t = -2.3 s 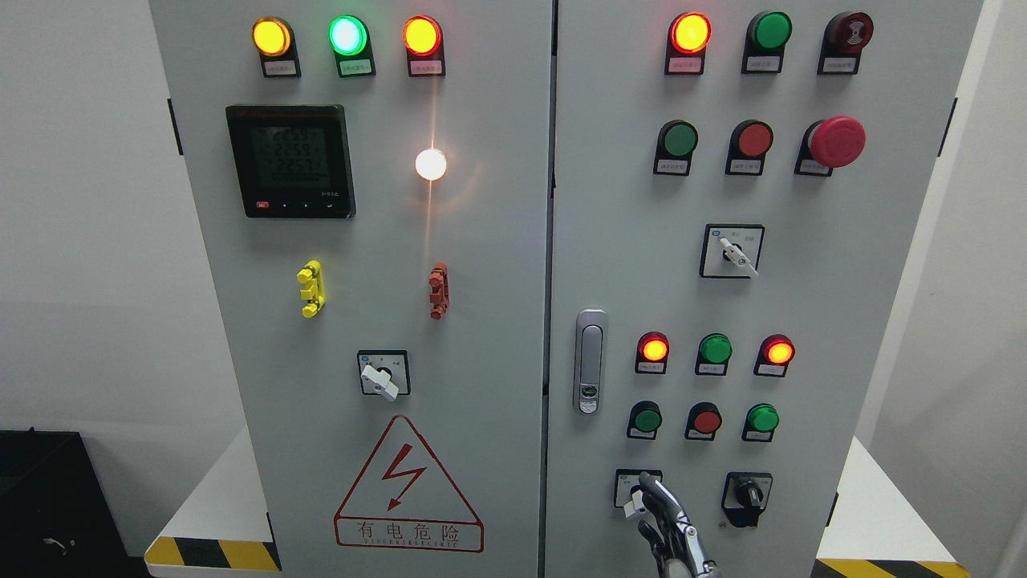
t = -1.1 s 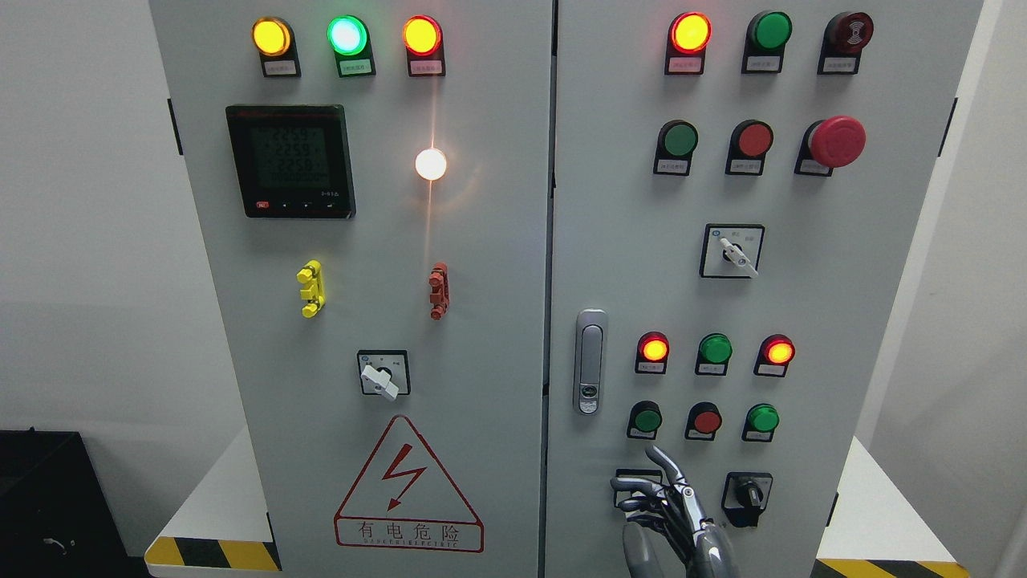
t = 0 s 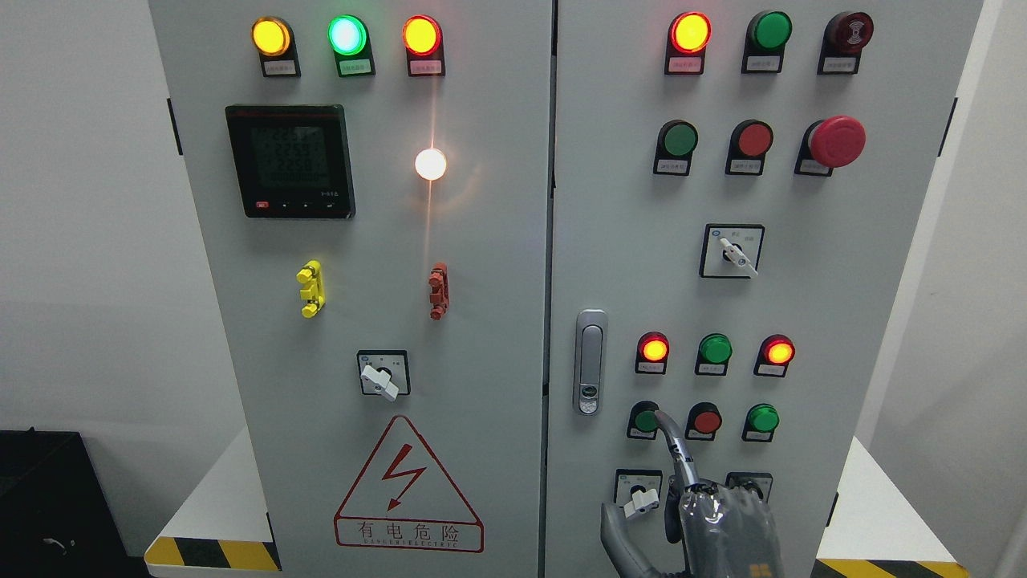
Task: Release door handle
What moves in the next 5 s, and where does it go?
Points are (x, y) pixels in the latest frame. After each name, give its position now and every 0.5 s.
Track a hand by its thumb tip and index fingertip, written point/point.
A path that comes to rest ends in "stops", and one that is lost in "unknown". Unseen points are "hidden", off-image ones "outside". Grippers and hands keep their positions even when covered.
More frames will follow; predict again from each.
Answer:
robot hand: (610, 506)/(658, 414) (595, 501)/(637, 409) (580, 496)/(616, 404) (570, 490)/(601, 399) (566, 482)/(596, 392) (563, 477)/(591, 389) stops

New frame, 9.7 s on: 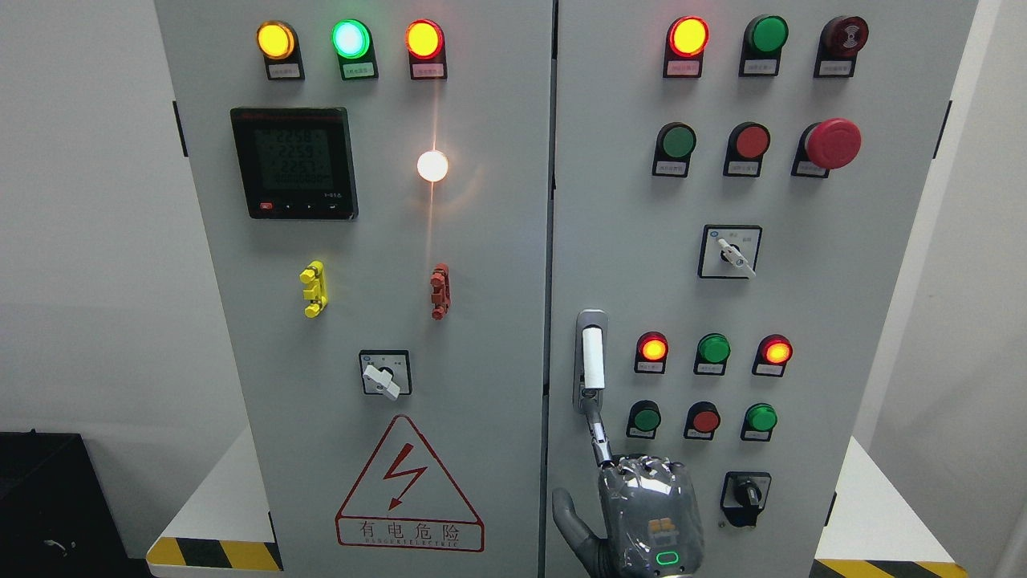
robot hand: (560, 491)/(589, 398) (560, 493)/(589, 400) (560, 493)/(589, 400) (560, 491)/(589, 400) (560, 490)/(589, 400) (562, 485)/(589, 401) (563, 480)/(589, 403) (565, 475)/(591, 408) (565, 469)/(594, 409) (568, 466)/(598, 409) (576, 476)/(606, 430)

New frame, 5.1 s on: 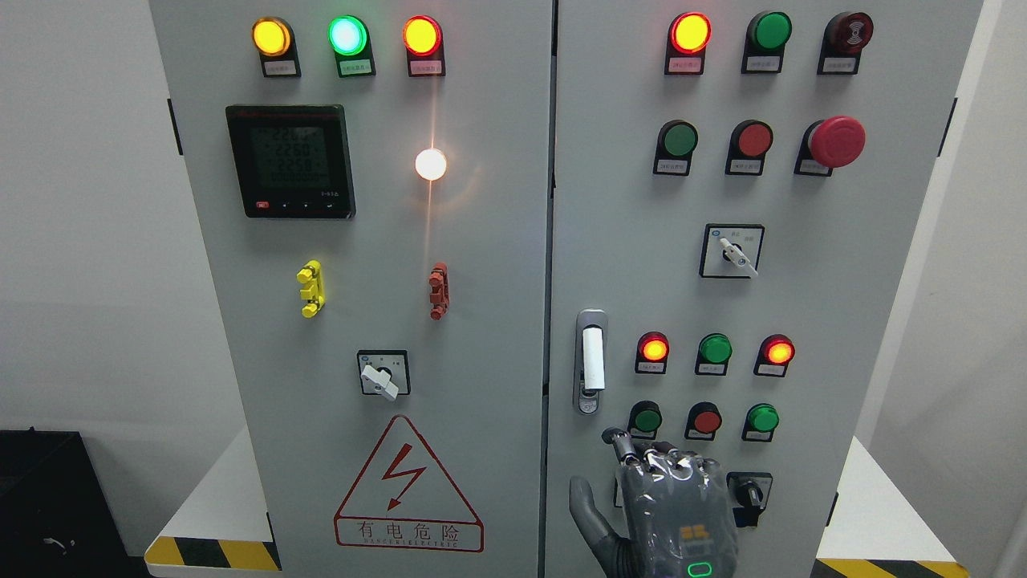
robot hand: (578, 478)/(608, 435) (578, 510)/(608, 482) (570, 507)/(613, 482) (564, 479)/(609, 452) (559, 450)/(607, 422) (561, 421)/(610, 396) (564, 401)/(611, 379) (566, 392)/(611, 373) (569, 385)/(612, 368) (572, 381)/(615, 364) (574, 377)/(618, 360)

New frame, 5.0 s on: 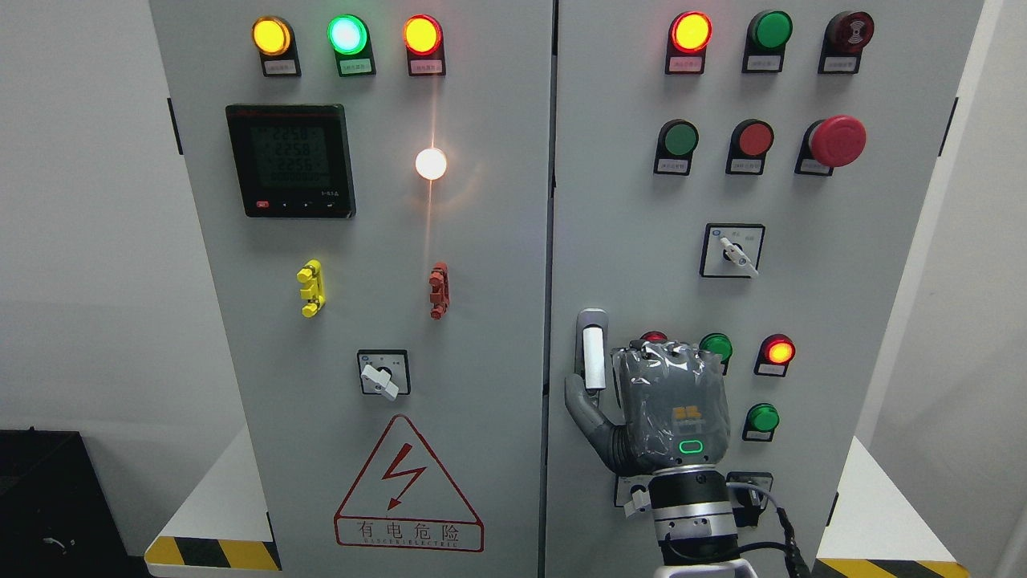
robot hand: (575, 377)/(618, 360) (578, 374)/(619, 358) (579, 374)/(621, 358) (581, 374)/(621, 358) (583, 374)/(623, 358) (584, 374)/(626, 360) (587, 374)/(629, 360) (594, 377)/(635, 361) (597, 376)/(639, 361) (601, 375)/(642, 361) (605, 373)/(646, 361)

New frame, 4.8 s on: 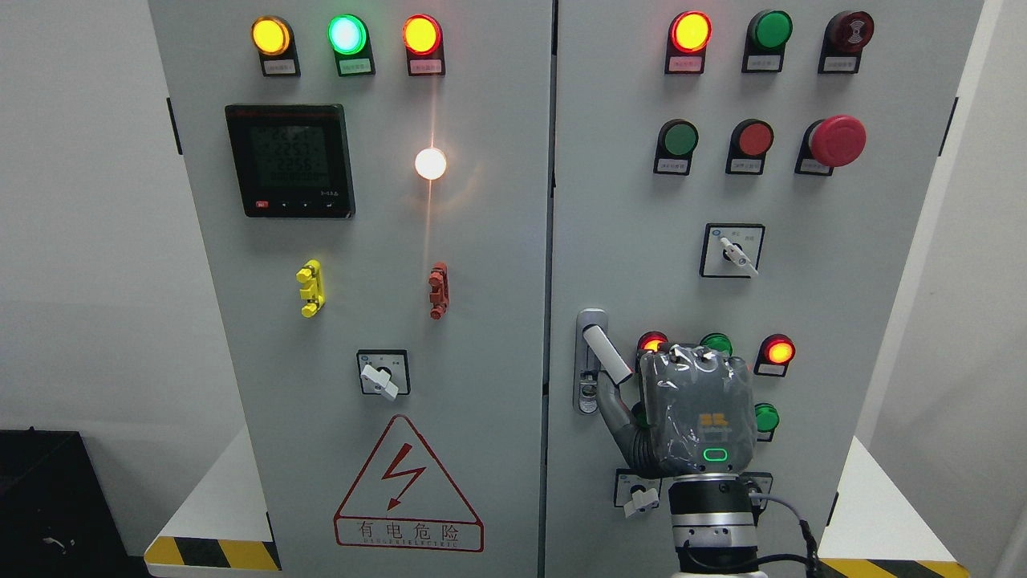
robot hand: (603, 374)/(644, 361) (608, 372)/(650, 360) (615, 369)/(656, 356) (617, 367)/(658, 354) (619, 364)/(660, 351) (621, 361)/(661, 348) (621, 359)/(662, 346) (621, 356)/(662, 344) (624, 364)/(665, 352) (631, 387)/(670, 373) (639, 417)/(676, 400)

